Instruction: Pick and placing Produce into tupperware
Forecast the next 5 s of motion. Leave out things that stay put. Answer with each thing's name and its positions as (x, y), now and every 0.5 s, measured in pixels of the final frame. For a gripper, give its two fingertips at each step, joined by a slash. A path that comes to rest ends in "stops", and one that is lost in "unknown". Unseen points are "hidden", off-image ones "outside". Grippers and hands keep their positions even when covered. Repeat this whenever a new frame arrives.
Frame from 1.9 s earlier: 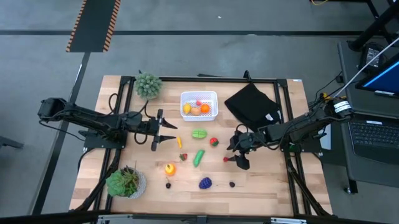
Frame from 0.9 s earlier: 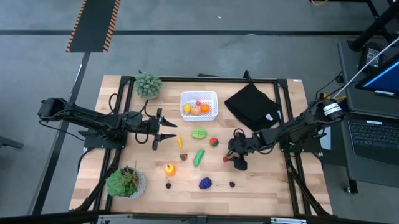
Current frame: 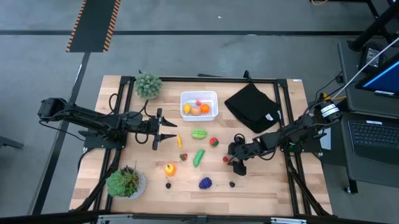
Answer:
red cherry: (226, 159) (226, 159) (226, 159) (226, 158) (226, 155) (226, 152) (222, 136) (220, 123) (221, 113) (219, 105) (210, 99)
robot's right gripper: (228, 165)/(229, 155) (225, 164)/(226, 154) (226, 163)/(226, 154) (226, 161)/(226, 155) (226, 160)/(226, 156) (223, 156)/(223, 152) (219, 139)/(219, 135) (216, 126)/(217, 122) (219, 112)/(221, 108) (215, 106)/(216, 103) (205, 101)/(207, 98)

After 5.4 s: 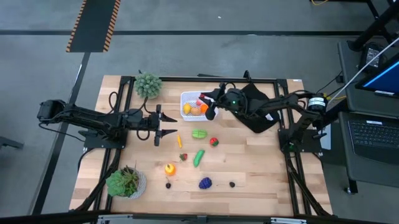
red cherry: (202, 96) (202, 99) (207, 100) (207, 102) (206, 104) (204, 106) (203, 107) (203, 109) (207, 112) (210, 115) (211, 115)
robot's right gripper: (199, 98)/(201, 94) (200, 102)/(201, 98) (205, 103)/(206, 99) (207, 103)/(208, 99) (204, 109)/(204, 106) (204, 114)/(204, 111) (204, 114)/(204, 111) (204, 114)/(204, 110) (205, 116)/(205, 109) (208, 109)/(208, 100) (224, 121)/(223, 112)

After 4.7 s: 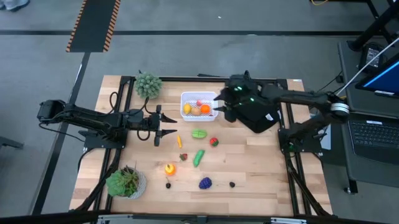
robot's right gripper: (214, 110)/(214, 101) (230, 131)/(228, 122) (240, 150)/(236, 141) (241, 155)/(236, 146) (241, 162)/(236, 153) (238, 177)/(233, 167) (240, 190)/(238, 180) (235, 189)/(234, 178) (232, 190)/(232, 180) stops

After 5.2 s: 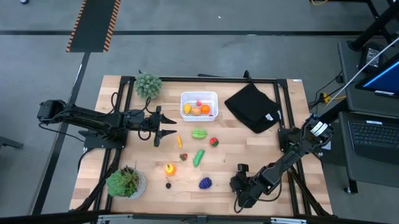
dark cherry: (232, 184) (232, 184) (232, 185) (227, 178) (218, 156) (215, 132) (214, 117) (212, 107) (209, 96) (207, 98) (205, 99)
robot's right gripper: (232, 190)/(232, 181) (231, 188)/(231, 180) (231, 186)/(231, 181) (227, 183)/(227, 178) (215, 161)/(216, 156) (215, 133)/(215, 128) (213, 114)/(213, 110) (212, 96)/(214, 92) (208, 99)/(209, 96) (211, 104)/(212, 101) (206, 104)/(206, 100)

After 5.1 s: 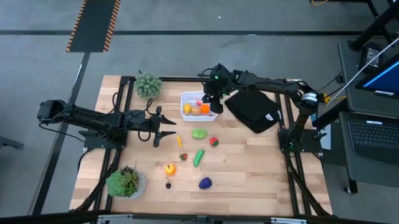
robot's left gripper: (177, 125)/(177, 132) (177, 125)/(176, 132) (177, 125)/(176, 132) (177, 125)/(176, 132) (177, 125)/(176, 132) (177, 125)/(176, 133) (177, 123)/(177, 130) (177, 122)/(177, 130) (177, 130)/(176, 137) (182, 138)/(180, 146) (176, 155)/(174, 163)
robot's right gripper: (204, 102)/(204, 99) (204, 106)/(204, 102) (202, 113)/(202, 110) (204, 114)/(203, 111) (202, 115)/(202, 110) (201, 112)/(201, 105) (206, 112)/(205, 105) (221, 116)/(221, 107) (237, 128)/(235, 120) stops

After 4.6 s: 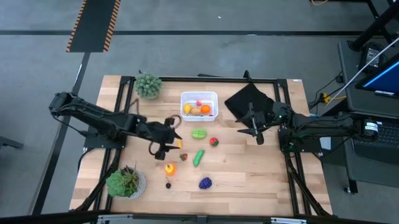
robot's left gripper: (182, 140)/(180, 148) (175, 157)/(173, 165) (173, 165)/(172, 173) (174, 164)/(173, 172) (174, 160)/(173, 174) (172, 160)/(171, 176) (171, 161)/(171, 176) (170, 161)/(170, 175) (171, 161)/(171, 175) stops

